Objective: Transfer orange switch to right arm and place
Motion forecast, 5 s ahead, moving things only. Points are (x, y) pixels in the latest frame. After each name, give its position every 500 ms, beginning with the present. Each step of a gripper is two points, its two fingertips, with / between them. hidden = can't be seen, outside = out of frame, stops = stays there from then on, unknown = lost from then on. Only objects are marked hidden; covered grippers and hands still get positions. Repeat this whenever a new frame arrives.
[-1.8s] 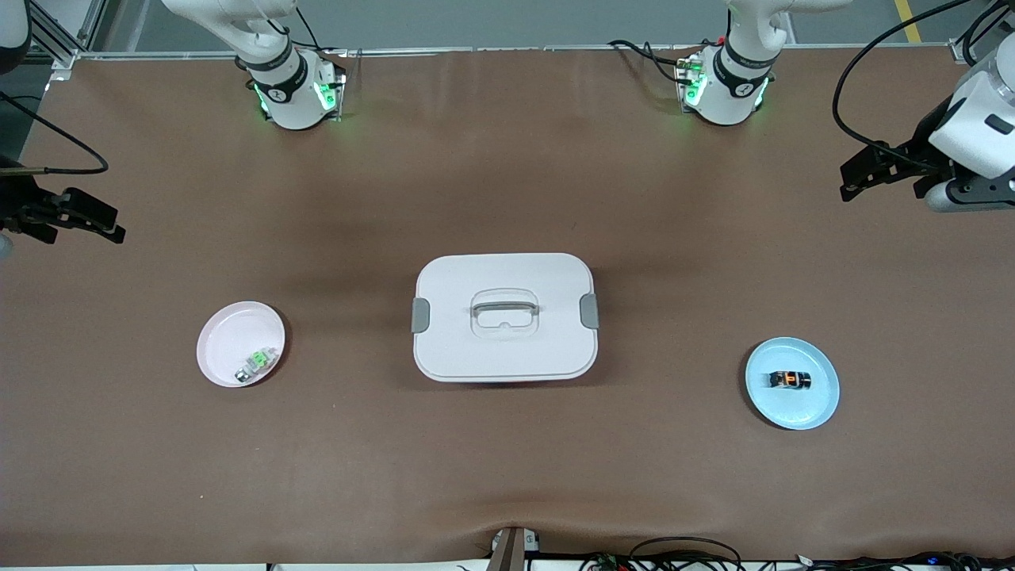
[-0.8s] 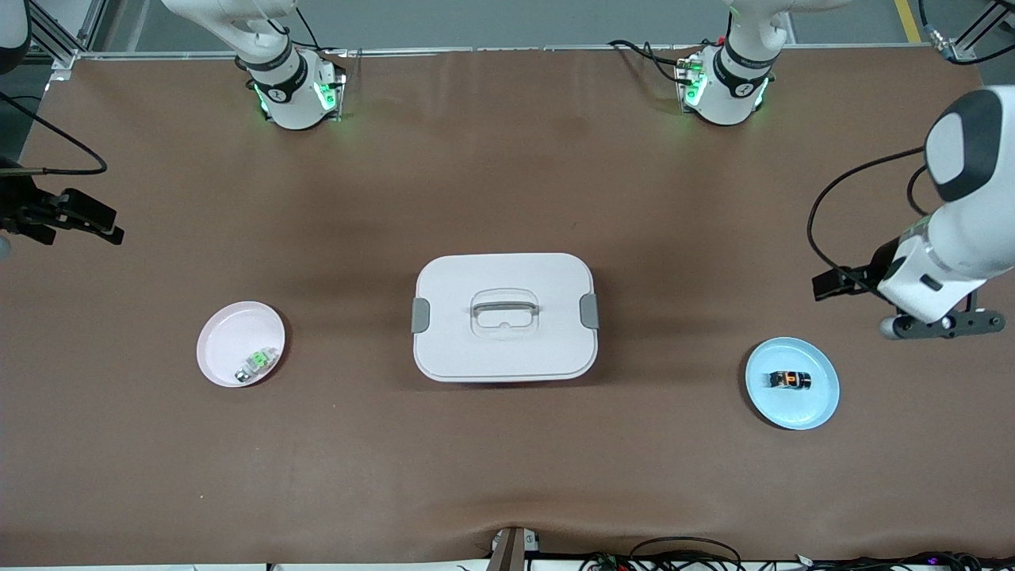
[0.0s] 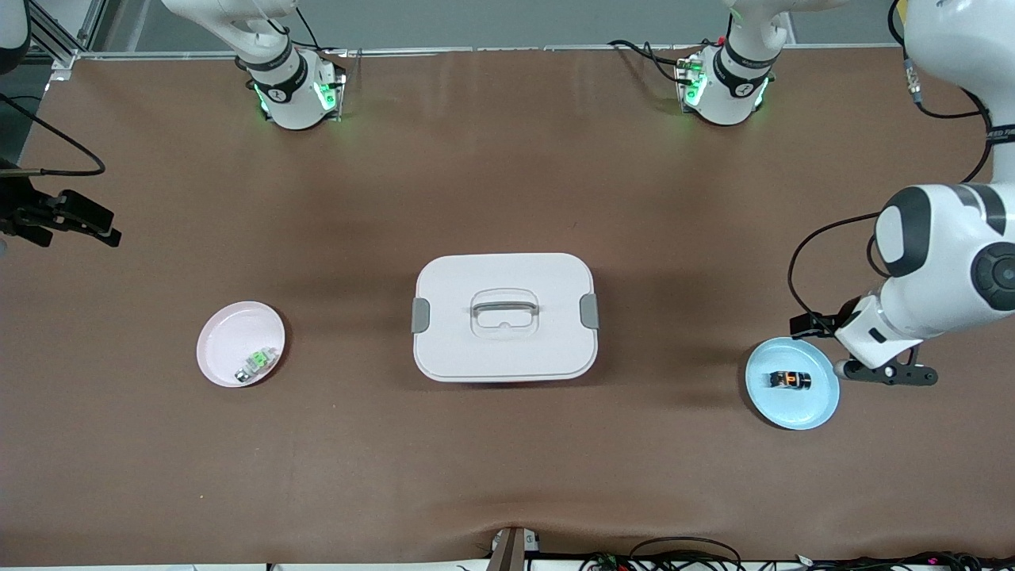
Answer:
orange and black switch: (790, 379) (790, 379) (790, 379) (790, 379) (790, 379) (790, 379) (790, 379) (789, 377) (784, 366) (756, 338) (707, 323)
robot's left gripper: (796, 336)/(847, 340) (783, 356)/(831, 361) (776, 370)/(822, 373) (775, 376)/(820, 378) (771, 378)/(815, 381) (772, 381)/(816, 383) (771, 382)/(812, 384) (772, 382)/(804, 384) (776, 371)/(811, 374) (751, 341)/(787, 341) (697, 329)/(733, 322)

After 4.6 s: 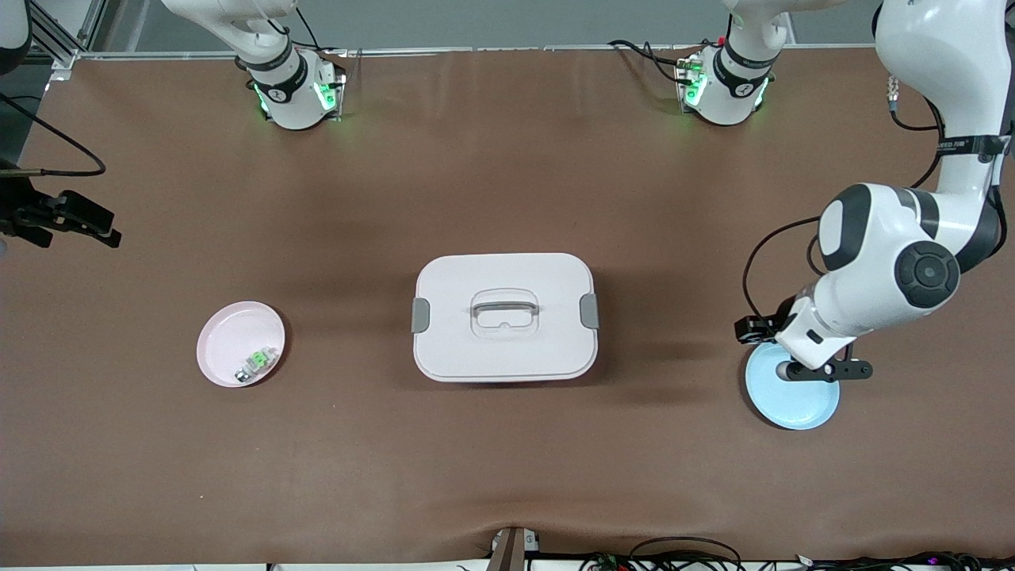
orange and black switch: (750, 332) (694, 320) (637, 308) (579, 294) (530, 288) (492, 284) (480, 284) stops
robot's left gripper: (742, 337)/(778, 336) (683, 326)/(719, 318) (629, 311)/(661, 294) (572, 296)/(599, 272) (522, 290)/(543, 260) (485, 289)/(501, 256) (472, 291)/(488, 258) stops
robot's right gripper: (52, 241)/(115, 241) (51, 241)/(115, 241) (57, 248)/(118, 250) (86, 275)/(142, 277) (110, 288)/(160, 288) (172, 293)/(207, 297) (243, 272)/(274, 270) (342, 264)/(373, 254) (386, 263)/(413, 257) (432, 269)/(460, 263) (462, 283)/(494, 277)

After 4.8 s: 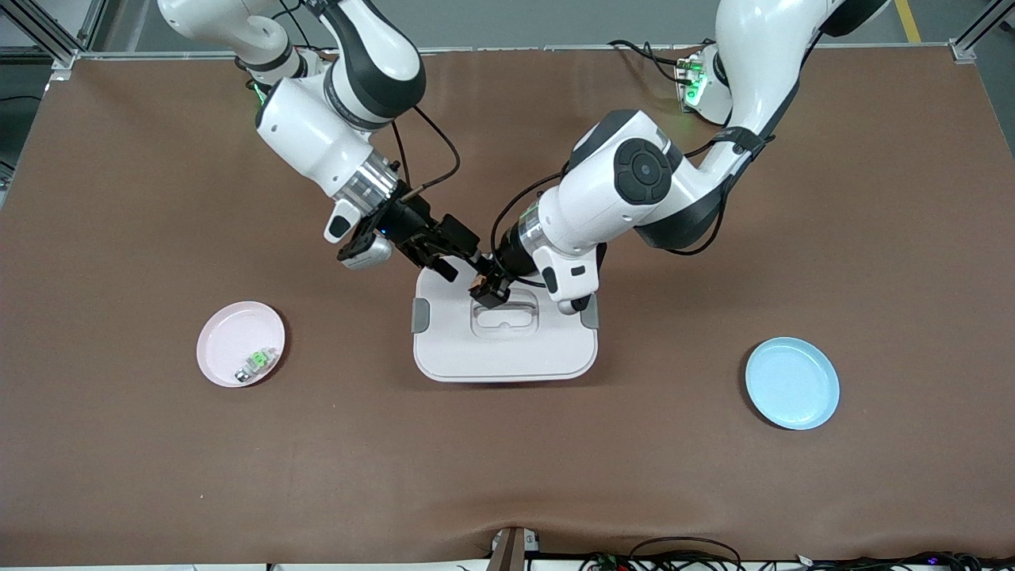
orange and black switch: (482, 285) (484, 287) (484, 287) (484, 287) (484, 287) (485, 288) (463, 290) (401, 294) (338, 297) (289, 303) (263, 313)
robot's left gripper: (475, 295)/(490, 262) (477, 297)/(492, 264) (477, 297)/(492, 264) (478, 298)/(493, 265) (477, 300)/(494, 262) (486, 311)/(505, 265) (577, 352)/(591, 302) (677, 363)/(700, 316) (781, 355)/(814, 314) (845, 316)/(891, 282) (890, 239)/(957, 220)
robot's right gripper: (456, 277)/(487, 271) (467, 288)/(499, 284) (470, 289)/(501, 285) (487, 291)/(502, 289) (488, 290)/(502, 289) (487, 292)/(502, 290) (478, 291)/(496, 286) (412, 299)/(432, 289) (335, 303)/(353, 288) (257, 316)/(270, 297) (213, 323)/(222, 303)

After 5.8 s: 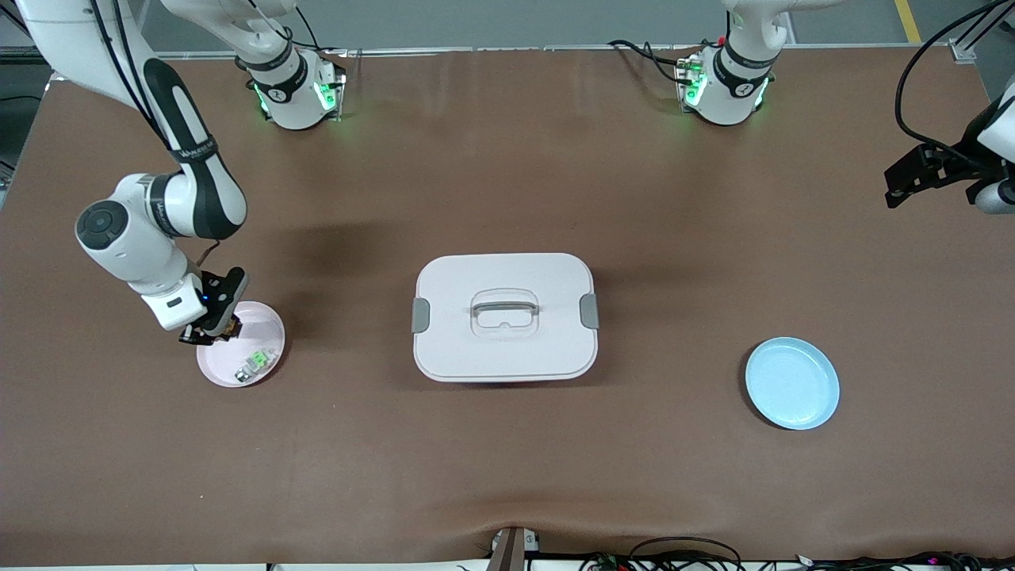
robot's left gripper: (891, 203)/(965, 199) (865, 195)/(939, 194) (863, 193)/(936, 192) (869, 193)/(941, 192) stops
robot's right gripper: (222, 338)/(231, 321) (231, 346)/(240, 330) (239, 345)/(247, 328) (232, 355)/(248, 323) (229, 348)/(252, 311) (187, 337)/(221, 304) (135, 334)/(182, 309) (79, 312)/(137, 301) (44, 307)/(110, 296) (32, 303)/(100, 293) (24, 295)/(90, 285)

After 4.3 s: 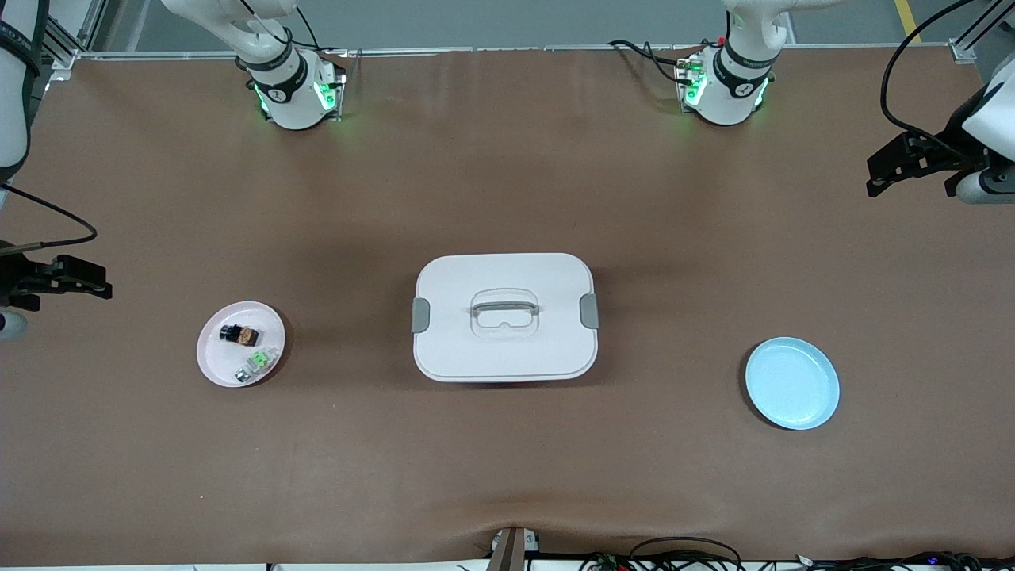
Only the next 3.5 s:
robot's right gripper: (40, 304)/(106, 292) (31, 300)/(98, 290) (7, 272)/(74, 265) (22, 262)/(86, 256) (37, 250)/(99, 244) (27, 242)/(92, 237) (32, 234)/(98, 235) (12, 231)/(76, 235)

